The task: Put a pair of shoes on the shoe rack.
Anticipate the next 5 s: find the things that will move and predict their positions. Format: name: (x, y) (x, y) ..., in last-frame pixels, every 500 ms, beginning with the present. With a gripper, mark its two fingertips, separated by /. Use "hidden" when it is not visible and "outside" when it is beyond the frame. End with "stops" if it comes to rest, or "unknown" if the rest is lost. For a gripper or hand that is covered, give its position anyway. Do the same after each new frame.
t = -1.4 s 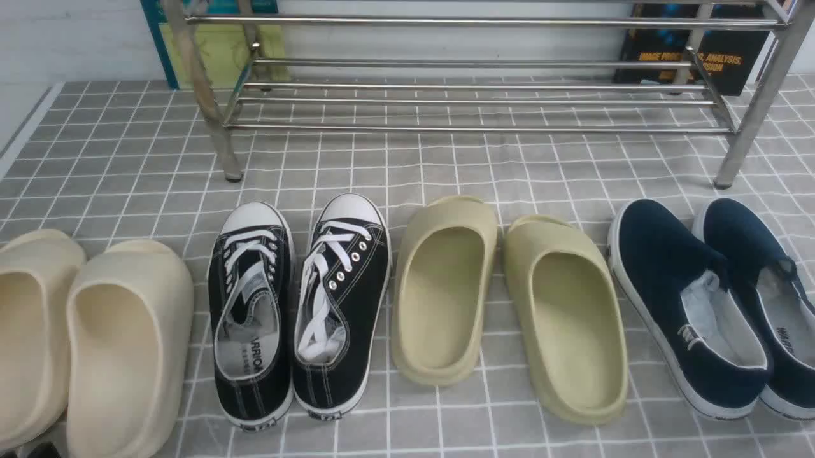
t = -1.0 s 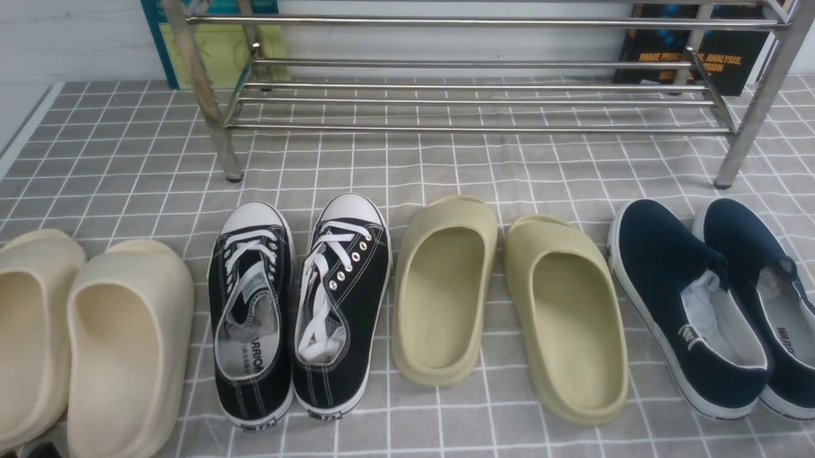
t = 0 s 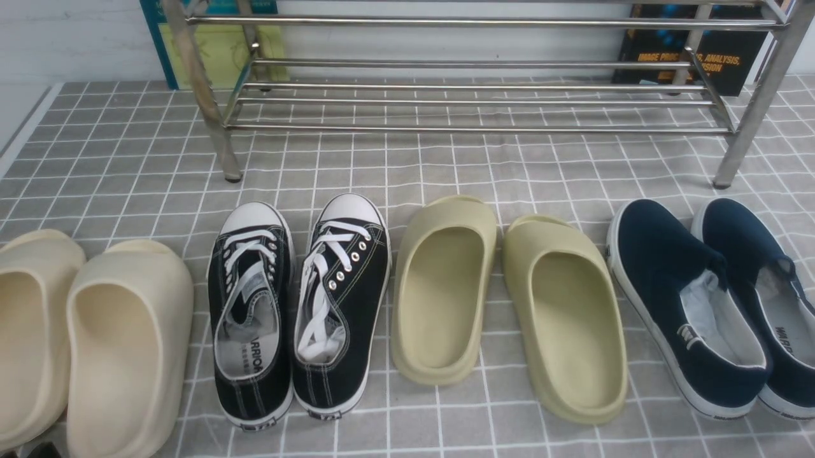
black lace-up sneaker: (251, 314) (251, 314) (251, 314) (251, 314) (251, 314) (251, 314) (252, 314) (255, 274) (266, 191) (282, 135) (298, 79)
robot's left gripper: outside/(49, 455) (34, 456)/(61, 448) (99, 435)/(100, 414) (91, 417)/(90, 396) outside (78, 346)/(107, 341) (202, 352)/(249, 342) (221, 348)/(221, 348) (200, 193)/(200, 193) (252, 132)/(252, 132) (276, 97)/(277, 96)

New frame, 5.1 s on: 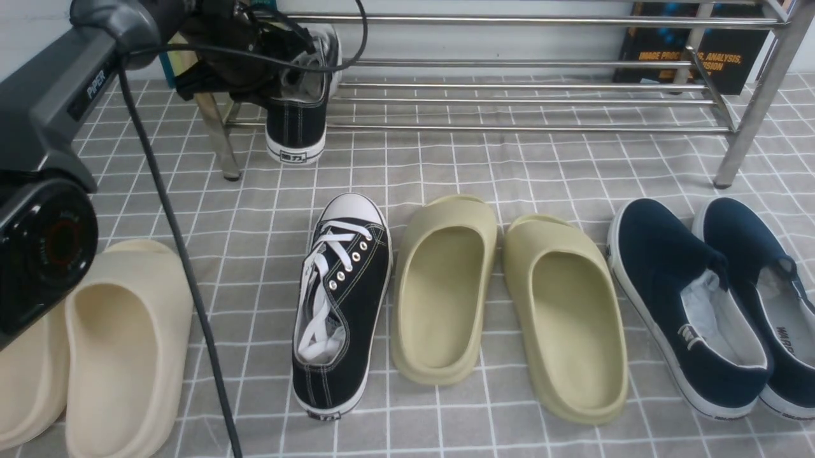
black lace-up sneaker: (340, 307) (340, 307) (340, 307) (340, 307) (339, 307) (341, 292) (351, 226) (377, 138) (395, 107) (378, 102) (371, 99)
robot's left gripper: (276, 96)/(280, 94) (195, 11)/(226, 3) outside (228, 326)/(261, 326) (287, 345)/(317, 346) (296, 355)/(296, 355) (312, 223)/(312, 223) (357, 159)/(357, 159) (368, 133)/(368, 133) (341, 106)/(362, 92) (244, 17)/(263, 12)

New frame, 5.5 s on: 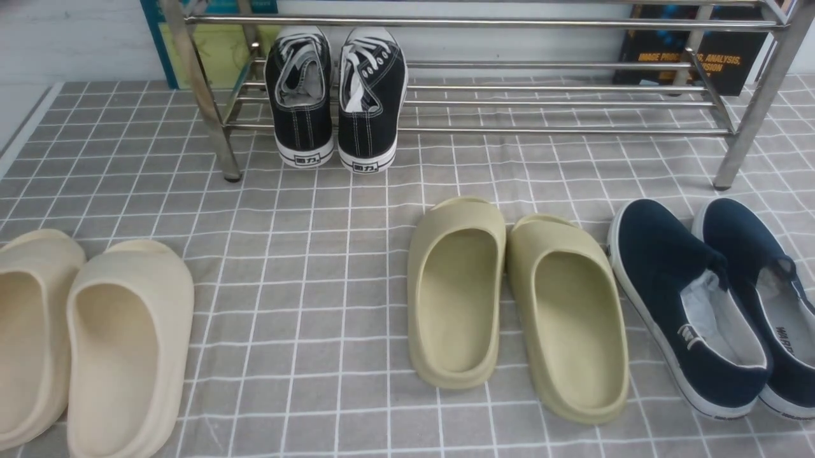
robot's left gripper: outside outside outside outside (36, 434)/(36, 434) outside (53, 456)/(53, 456) (53, 456)/(53, 456) (53, 456)/(53, 456) (54, 456)/(55, 456) (41, 455)/(43, 455)

